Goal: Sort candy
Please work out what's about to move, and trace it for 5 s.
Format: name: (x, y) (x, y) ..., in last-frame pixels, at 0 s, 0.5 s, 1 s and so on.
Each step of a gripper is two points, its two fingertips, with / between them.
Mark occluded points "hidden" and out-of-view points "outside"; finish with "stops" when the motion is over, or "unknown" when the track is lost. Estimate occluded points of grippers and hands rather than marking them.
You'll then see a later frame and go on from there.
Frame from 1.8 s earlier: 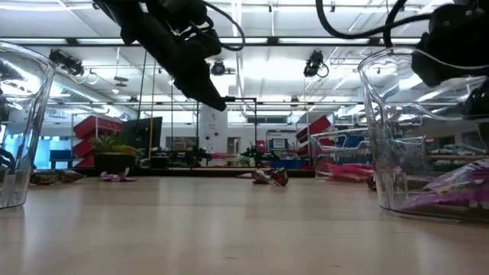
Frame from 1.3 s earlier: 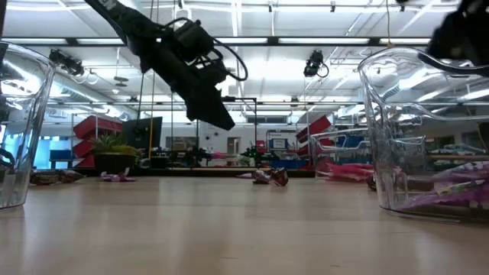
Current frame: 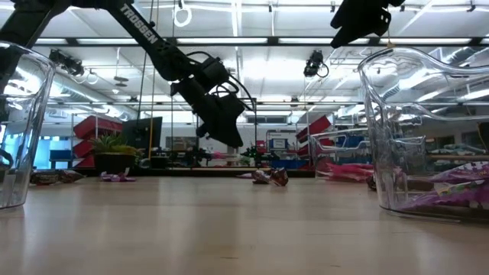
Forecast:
purple Skittles packet: (248, 176) (248, 176) (248, 176) (248, 176) (248, 176) (249, 176) (250, 175) (248, 175) (246, 176) (247, 176) (248, 164)
robot's left gripper: (237, 147)/(242, 145) (236, 146)/(240, 145) (238, 151)/(241, 151) (241, 170)/(244, 170) (243, 170)/(247, 169) (240, 176)/(244, 176) (239, 178)/(239, 178) (245, 144)/(245, 144) (243, 168)/(247, 169) (241, 176)/(246, 176) (240, 175)/(240, 175)
robot's right gripper: (333, 28)/(333, 45) (330, 48)/(331, 59) (307, 79)/(310, 86) (301, 79)/(305, 85) (299, 84)/(304, 89) (299, 84)/(304, 89) (300, 84)/(304, 89) (304, 88)/(307, 92) stops

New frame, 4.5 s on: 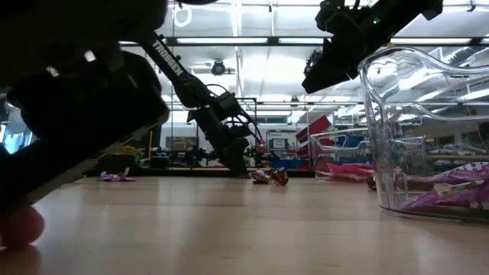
purple Skittles packet: (247, 176) (248, 164) (259, 122) (289, 81) (308, 74) (311, 122) (314, 171) (314, 180) stops
robot's left gripper: (241, 176)/(246, 176) (240, 175)/(240, 175) (252, 119)/(252, 119) (289, 80)/(289, 80) (300, 61)/(300, 61) (301, 59)/(301, 59) (278, 78)/(278, 78) (248, 72)/(248, 72) (234, 74)/(234, 74) stops
robot's right gripper: (303, 88)/(307, 92) (304, 89)/(308, 92) (313, 69)/(316, 75) (308, 51)/(320, 62) (310, 55)/(323, 63) (310, 55)/(310, 56) (321, 86)/(323, 88) (315, 151)/(318, 150) (320, 186)/(323, 184) (319, 149)/(319, 149) (314, 109)/(315, 111)

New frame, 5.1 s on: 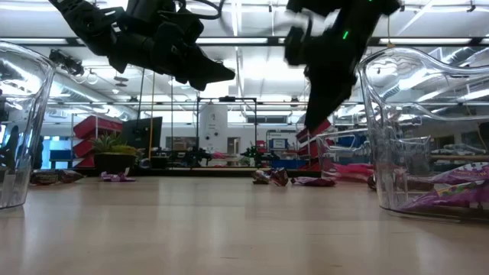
purple Skittles packet: (313, 182) (313, 182) (314, 172) (336, 125) (375, 86) (402, 124) (429, 162) (434, 170) stops
robot's left gripper: (234, 75)/(234, 75) (232, 81)/(232, 81) (232, 82)/(232, 82) (232, 82)/(232, 82) (232, 82)/(232, 82) (232, 82)/(232, 82) (231, 83)/(231, 83) (231, 87)/(231, 87) (229, 91)/(229, 91) stops
robot's right gripper: (308, 129)/(310, 130) (302, 184)/(320, 180) (304, 185)/(313, 183) (306, 131)/(309, 132) (414, 55)/(411, 65) outside/(475, 130) (388, 64)/(386, 90) (337, 119)/(343, 119) (330, 136)/(336, 137) (322, 132)/(328, 133) (333, 133)/(333, 133)

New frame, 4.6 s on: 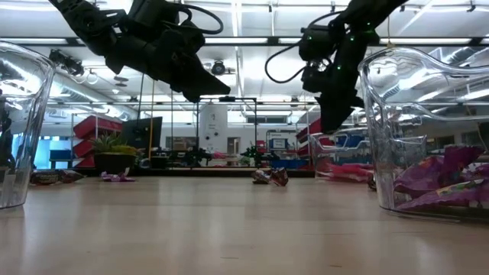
clear container with pink candy: (361, 155) (358, 154) (393, 154) (403, 153) (407, 153) (407, 153) (406, 153) (413, 153) (416, 153) stops
robot's right gripper: (324, 134)/(328, 135) (341, 133)/(341, 133) (387, 134)/(386, 134) (404, 131)/(404, 131) (391, 113)/(388, 113) (373, 123)/(373, 123) (376, 136)/(376, 136) (387, 134)/(387, 134) (398, 128)/(398, 128) (436, 123)/(436, 123) (445, 140)/(445, 140)

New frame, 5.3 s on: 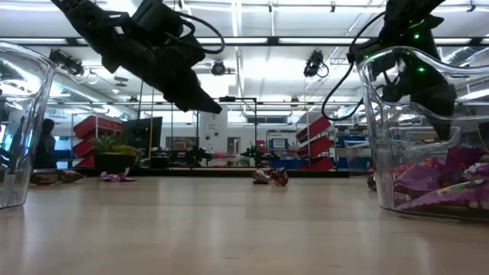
purple Skittles packet: (118, 177) (118, 177) (118, 177) (118, 177) (118, 177) (115, 177) (138, 171) (186, 144) (221, 115) (236, 99) (240, 92)
robot's left gripper: (220, 110)/(220, 110) (207, 115)/(207, 115) (148, 144)/(148, 144) (134, 155)/(132, 157) (128, 172)/(126, 175) (131, 178)/(129, 182) (142, 173)/(142, 173) (192, 125)/(192, 125) (221, 84)/(221, 84) (229, 71)/(229, 71) (233, 67)/(233, 66)
robot's right gripper: (447, 139)/(447, 139) (461, 133)/(460, 133) (455, 121)/(455, 121) (390, 110)/(390, 110) (375, 108)/(375, 108) (371, 105)/(371, 106) (368, 104)/(368, 105) (332, 88)/(332, 90) (252, 79)/(257, 88) (235, 77)/(239, 84) (238, 80)/(238, 80)

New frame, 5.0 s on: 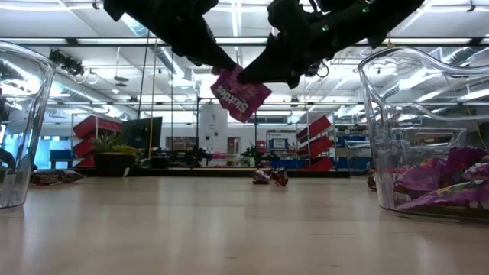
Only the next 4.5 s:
purple Skittles packet: (470, 181) (470, 181) (470, 181) (470, 182) (469, 187) (468, 192) (465, 192) (448, 193) (436, 193) (436, 193)
purple Skittles packet: (436, 170) (436, 170) (436, 170) (435, 172) (432, 173) (429, 173) (427, 173) (409, 172) (396, 171) (396, 171)
purple Skittles packet: (240, 92) (288, 55) (392, 57) (468, 95) (481, 149) (480, 166) (478, 166) (463, 167) (451, 167) (451, 167)
clear container with purple candy: (437, 134) (437, 134) (437, 134) (437, 134) (437, 134) (437, 134) (435, 134) (425, 135) (418, 137) (418, 137)
brown wrapped candy: (387, 183) (387, 183) (387, 183) (387, 183) (387, 183) (387, 183) (380, 182) (364, 182) (358, 182) (358, 182)
robot's left gripper: (233, 67)/(233, 66) (241, 56)/(241, 54) (240, 52)/(239, 47) (239, 56)/(238, 52) (237, 67)/(237, 64) (232, 78)/(232, 77) (229, 83)/(229, 83) (228, 84)/(228, 83) (226, 85)/(226, 85) (231, 95)/(231, 95)
robot's right gripper: (238, 80)/(238, 80) (284, 43)/(284, 43) (377, 12)/(377, 12) (454, 73)/(454, 73) (473, 78)/(467, 99) (414, 113)/(412, 114) (437, 174)/(437, 174) (373, 183)/(373, 183) (419, 160)/(419, 160) (461, 154)/(461, 154)

